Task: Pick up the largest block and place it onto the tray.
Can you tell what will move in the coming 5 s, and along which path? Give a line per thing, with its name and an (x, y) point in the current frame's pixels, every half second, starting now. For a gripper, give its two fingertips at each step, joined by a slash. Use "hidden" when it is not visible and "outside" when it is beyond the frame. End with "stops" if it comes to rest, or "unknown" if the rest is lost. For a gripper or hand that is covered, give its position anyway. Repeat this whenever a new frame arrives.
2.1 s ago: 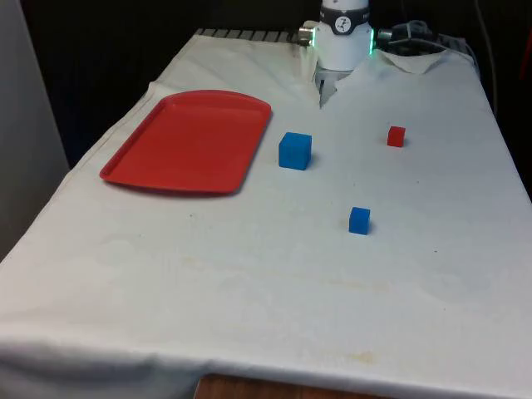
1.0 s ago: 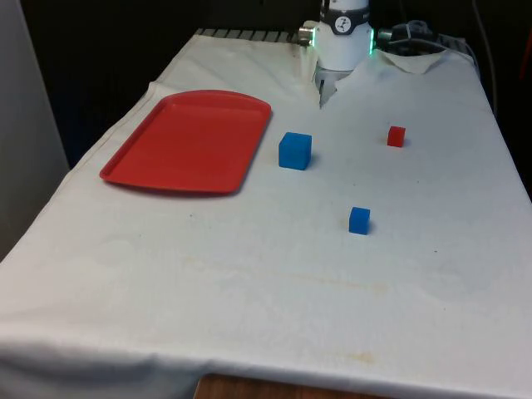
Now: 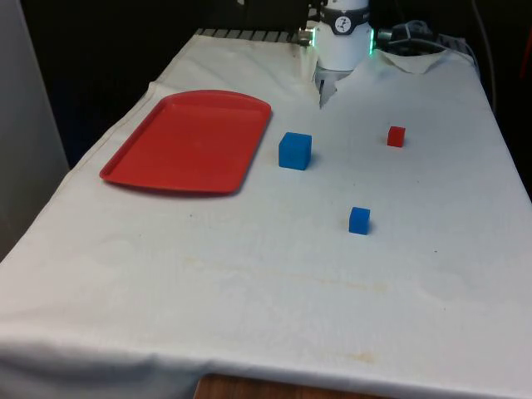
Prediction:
black robot gripper: (245, 22)/(302, 35) (243, 32)/(298, 45) (243, 55)/(297, 69) (245, 72)/(297, 86) (247, 86)/(297, 98) (252, 100)/(303, 109) (258, 104)/(310, 109) (262, 117)/(313, 122) (266, 131)/(315, 136) (269, 140)/(315, 145) (271, 143)/(310, 146)

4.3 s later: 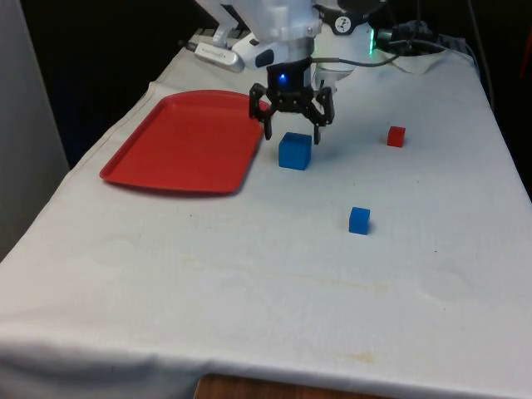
large blue block: (295, 151) (293, 148) (292, 144) (290, 138) (285, 122) (268, 111) (249, 105) (227, 104) (205, 114) (184, 127) (179, 134)
black robot gripper: (269, 139)/(317, 144) (270, 141)/(312, 146) (272, 144)/(308, 147) (273, 143)/(304, 145) (268, 127)/(300, 128) (251, 116)/(283, 117) (232, 108)/(264, 109) (209, 107)/(241, 108) (188, 116)/(218, 119) (167, 128)/(196, 132) (161, 136)/(190, 140)

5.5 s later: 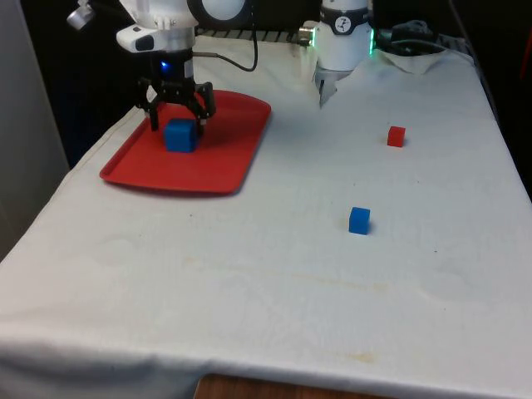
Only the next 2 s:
black robot gripper: (155, 131)/(201, 136) (152, 126)/(198, 132) (145, 111)/(192, 117) (145, 101)/(194, 106) (150, 97)/(201, 105)

